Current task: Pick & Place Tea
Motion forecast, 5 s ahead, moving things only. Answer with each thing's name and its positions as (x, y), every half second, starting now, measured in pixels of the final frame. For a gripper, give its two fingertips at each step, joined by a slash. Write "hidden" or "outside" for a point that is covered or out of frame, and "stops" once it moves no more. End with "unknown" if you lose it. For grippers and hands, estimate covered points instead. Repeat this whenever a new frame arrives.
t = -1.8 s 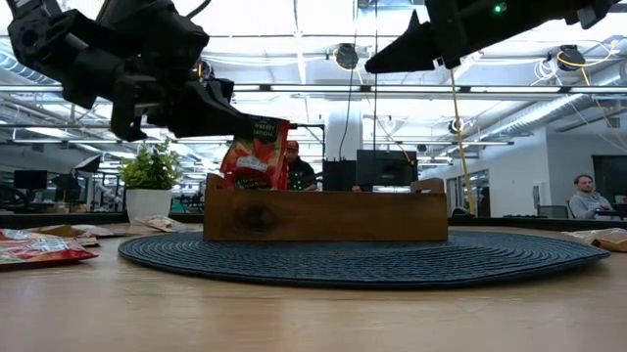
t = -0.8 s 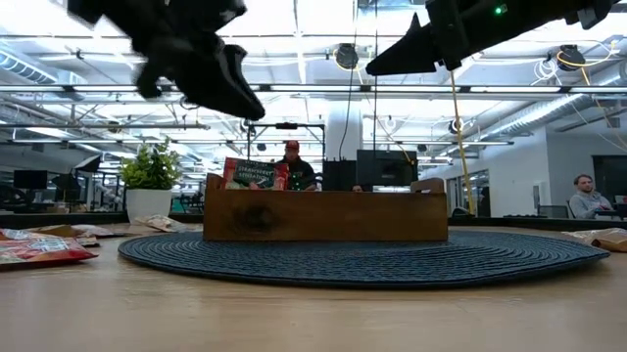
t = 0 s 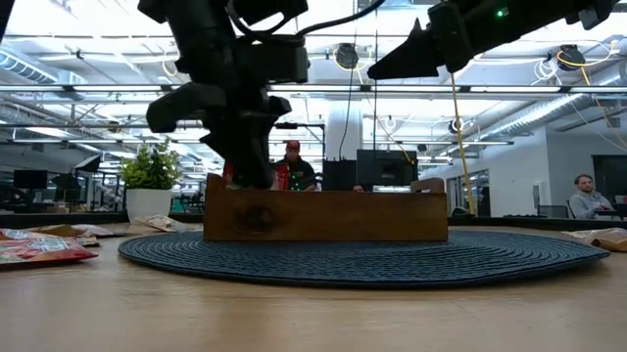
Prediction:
red strawberry tea packet: (98, 232) (98, 232) (98, 232) (98, 232) (98, 232) (98, 232) (98, 232) (98, 232) (98, 232) (107, 231) (112, 230)
wooden box: (325, 212) (325, 212) (316, 212) (312, 212) stops
round blue placemat: (361, 255) (361, 255) (358, 256) (352, 256) (345, 255) stops
robot's left gripper: (269, 187)/(269, 187) (255, 201)/(255, 201) (247, 210)/(247, 210) (247, 227)/(247, 227) (250, 210)/(250, 210) (255, 202)/(253, 204) (275, 156)/(272, 160) (160, 163)/(159, 163) (62, 233)/(82, 222) (83, 241)/(102, 229) (88, 247)/(89, 246)

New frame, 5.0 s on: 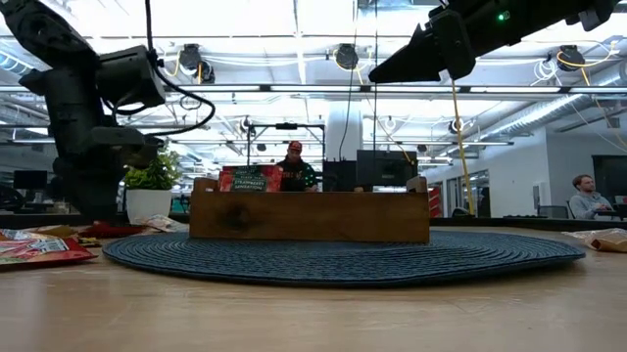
red strawberry tea packet: (112, 230) (181, 139) (267, 93) (304, 74) (303, 71) (297, 168) hidden hidden hidden hidden hidden
robot's left gripper: (88, 247)/(89, 246) (190, 137)/(190, 137) (285, 57)/(286, 56) (296, 68)/(297, 68) (296, 70)/(298, 70) (289, 62)/(292, 61) (272, 113)/(277, 112) (297, 204)/(305, 204) (289, 223)/(292, 226) (283, 233)/(285, 235) (292, 215)/(292, 215)
robot's right gripper: (366, 76)/(370, 75) (361, 77)/(365, 78) (321, 71)/(328, 77) (319, 64)/(326, 71) (322, 73)/(322, 73) (349, 48)/(349, 48) (358, 117)/(359, 119) (360, 121)/(362, 125) stops

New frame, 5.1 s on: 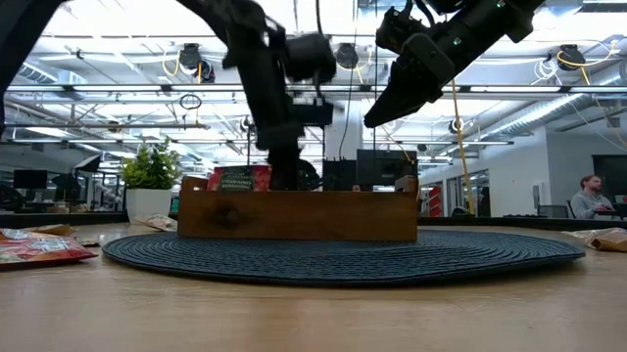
red strawberry tea packet: (238, 198) (238, 198) (235, 198) (232, 198) (223, 198) (216, 198) (211, 198) stops
red strawberry tea packet: hidden hidden hidden hidden hidden hidden (326, 128) (332, 115) (339, 115) stops
wooden box: (298, 212) (298, 212) (297, 212) (295, 212) (284, 211) (278, 211) (272, 211) stops
round blue placemat: (343, 254) (343, 254) (346, 253) (342, 251) (328, 250) (321, 251) (315, 251) stops
robot's left gripper: (298, 194)/(298, 194) (311, 175)/(313, 175) (296, 236)/(300, 241) (294, 247)/(294, 248) (302, 192)/(302, 192) (311, 166)/(311, 167) (321, 135)/(320, 136) (329, 122)/(327, 123) stops
robot's right gripper: (360, 122)/(362, 125) (360, 121)/(361, 124) (360, 121)/(361, 124) (359, 121)/(361, 124) (359, 121)/(361, 124) (363, 128)/(365, 131) (360, 136)/(362, 140) (347, 94)/(345, 107) (330, 97)/(328, 108) (331, 101)/(331, 101) (334, 94)/(330, 112)

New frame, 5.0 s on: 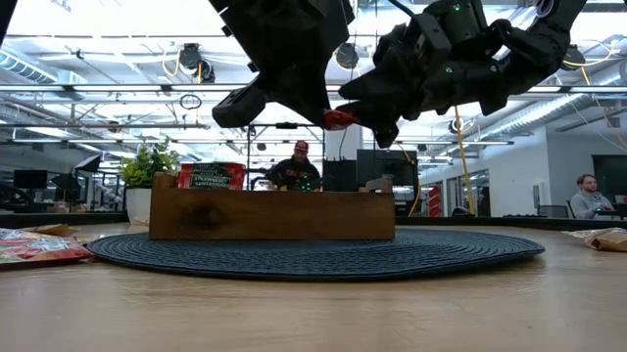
red strawberry tea packet: (337, 118) (335, 110) (337, 110) (343, 102) (343, 103) (330, 100) (329, 96) (332, 93) (335, 91) (332, 99) (330, 94)
robot's left gripper: (330, 120)/(330, 121) (331, 113)/(329, 114) (332, 113)/(331, 114) (336, 110)/(335, 112) (346, 105)/(344, 114) (322, 107)/(320, 109) (322, 97)/(321, 98) (325, 95)/(324, 97) (339, 79)/(334, 98) (318, 97)/(325, 119) (307, 79)/(319, 74)
robot's right gripper: (334, 94)/(330, 112) (332, 104)/(331, 128) (331, 96)/(329, 111) (329, 85)/(329, 85) (339, 46)/(339, 46) (348, 82)/(349, 83) (330, 63)/(327, 87) (319, 76)/(319, 77) (318, 77)/(318, 77) (320, 84)/(320, 84) (324, 84)/(324, 84)

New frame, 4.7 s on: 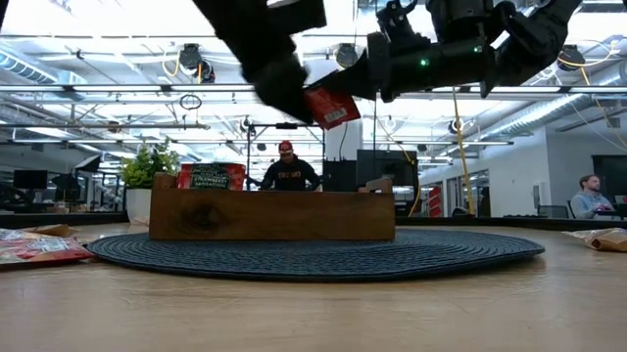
red strawberry tea packet: (331, 102) (330, 88) (327, 77) (325, 73) (326, 73) (310, 80) (281, 90) (252, 100) (222, 147) (206, 180) (206, 192)
robot's left gripper: (303, 107)/(313, 123) (305, 85)/(316, 75) (306, 72)/(318, 62) (314, 59)/(322, 44) (321, 44)/(321, 44) (318, 54)/(321, 47) (320, 52)/(320, 51) (259, 74)/(259, 74) (220, 136)/(220, 136) (206, 164)/(206, 164) (212, 151)/(214, 149)
robot's right gripper: (323, 84)/(323, 84) (322, 72)/(322, 72) (320, 54)/(320, 54) (320, 45)/(320, 45) (320, 47)/(320, 47) (321, 40)/(321, 40) stops

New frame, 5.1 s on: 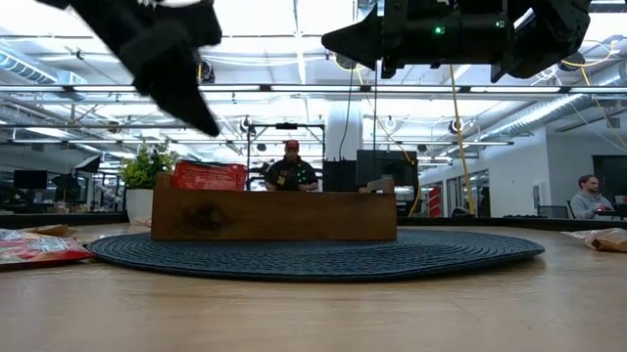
wooden box: (274, 211) (274, 211) (274, 211) (274, 211) (274, 211) (273, 211) (268, 211) (266, 211) (259, 211) (271, 211) (273, 211)
round blue placemat: (315, 251) (315, 251) (315, 251) (315, 251) (314, 250) (312, 248) (304, 246) (302, 245) (297, 247) (312, 247) (315, 246)
robot's left gripper: (222, 135)/(223, 132) (204, 175)/(204, 175) (203, 197)/(203, 197) (200, 206)/(200, 206) (200, 223)/(199, 223) (211, 218)/(211, 218) (221, 183)/(221, 183) (214, 193)/(214, 193) (203, 216)/(203, 216) (214, 233)/(214, 233) (223, 199)/(223, 200)

